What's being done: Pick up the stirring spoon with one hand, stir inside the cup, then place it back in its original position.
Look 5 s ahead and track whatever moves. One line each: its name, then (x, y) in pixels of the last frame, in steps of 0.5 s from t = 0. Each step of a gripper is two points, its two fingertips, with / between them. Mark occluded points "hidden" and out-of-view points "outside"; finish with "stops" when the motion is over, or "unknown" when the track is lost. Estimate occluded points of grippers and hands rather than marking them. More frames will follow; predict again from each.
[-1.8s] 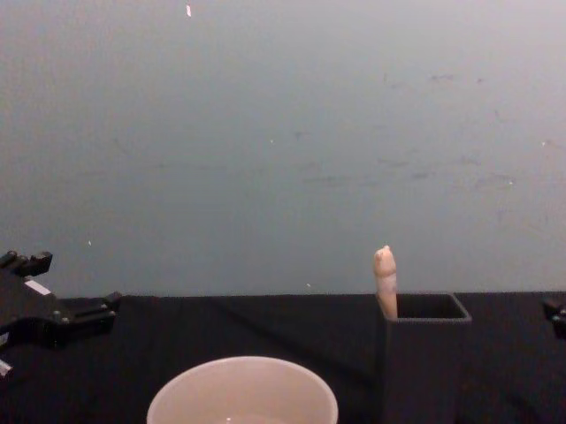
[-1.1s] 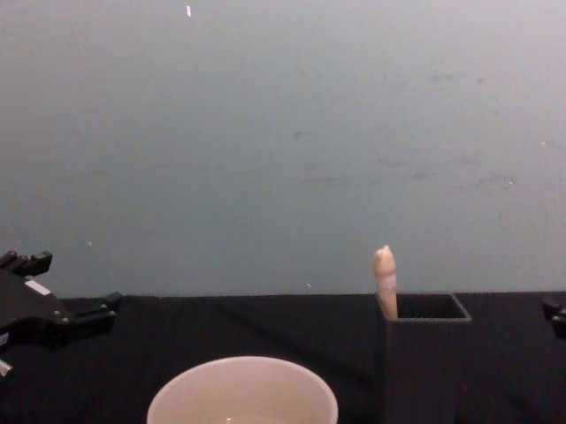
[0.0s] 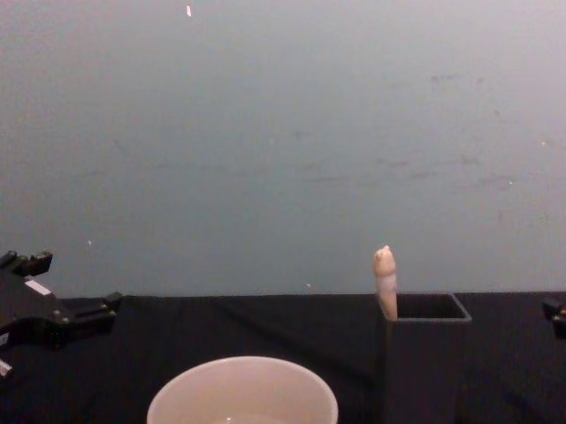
spoon with beige handle: (394, 337) (394, 337) (394, 337) (394, 337) (394, 337) (394, 337) (394, 337) (394, 337) (395, 336) (398, 309) (411, 241)
robot's right gripper: (553, 307)/outside (543, 291)/outside (493, 271)/(550, 244) (420, 294)/(473, 267) (371, 295)/(424, 269) (351, 292)/(405, 266) (350, 290)/(405, 265) (359, 285)/(395, 268) (374, 279)/(386, 274) (378, 269)/(390, 264) (403, 176)/(416, 173)

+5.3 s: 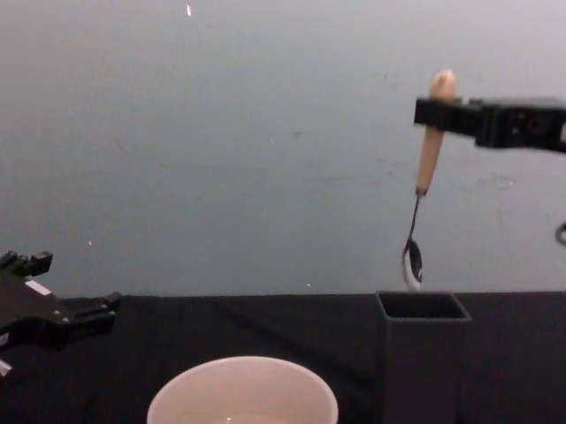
spoon with beige handle: (425, 178) (370, 180) (316, 202) (272, 295) (257, 351) (261, 357) (286, 355) (286, 377) (256, 379) (258, 365) (273, 355)
robot's right gripper: (424, 106)/(437, 105) (398, 75)/(411, 74) (311, 119)/(325, 117) (268, 224)/(283, 218) (248, 283)/(263, 274) (252, 290)/(267, 281) (282, 285)/(297, 276) (281, 306)/(295, 295) (245, 310)/(261, 299) (240, 296)/(255, 286) (274, 293)/(288, 284)

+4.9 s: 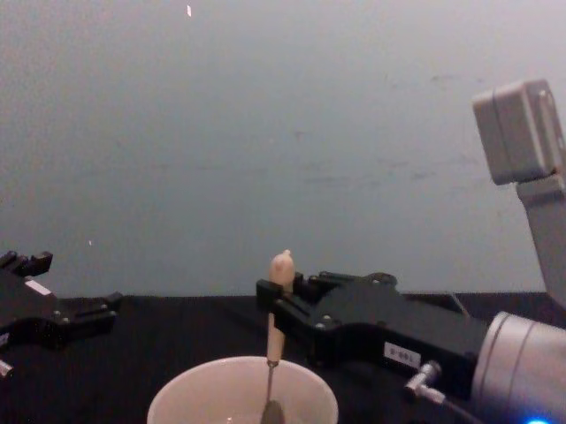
spoon with beige handle: (275, 352) (263, 369) (250, 375) (244, 345) (268, 343) (292, 345) (276, 372) (243, 383) (245, 359) (270, 351) (280, 281)
robot's right gripper: (266, 290)/(281, 282) (290, 298)/(304, 289) (237, 308)/(252, 299) (236, 279)/(251, 272) (261, 282)/(276, 275) (287, 283)/(302, 276) (272, 301)/(287, 292) (234, 311)/(250, 302) (230, 294)/(246, 286) (261, 291)/(276, 284) (273, 236)/(288, 230)

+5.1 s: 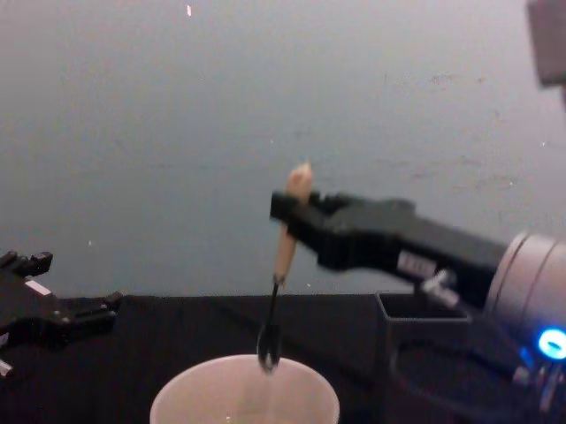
spoon with beige handle: (282, 267) (335, 242) (388, 218) (430, 206) (425, 247) (420, 287) (413, 322) (398, 336) stops
robot's right gripper: (282, 201)/(297, 196) (358, 96)/(373, 95) (422, 100)/(438, 98) (430, 141)/(445, 137) (417, 210)/(432, 206) (407, 263)/(423, 258) (404, 263)/(424, 256) (386, 266)/(439, 249) (378, 265)/(449, 242) (440, 156)/(514, 148) (467, 264)/(539, 248)

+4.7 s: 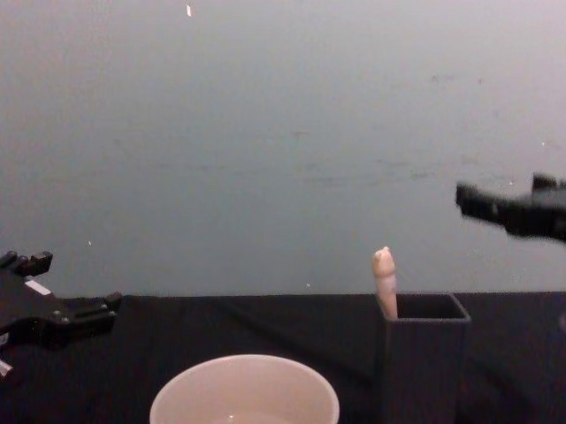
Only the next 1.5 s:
robot's right gripper: (464, 196)/(538, 185) (464, 291)/(535, 274) stops

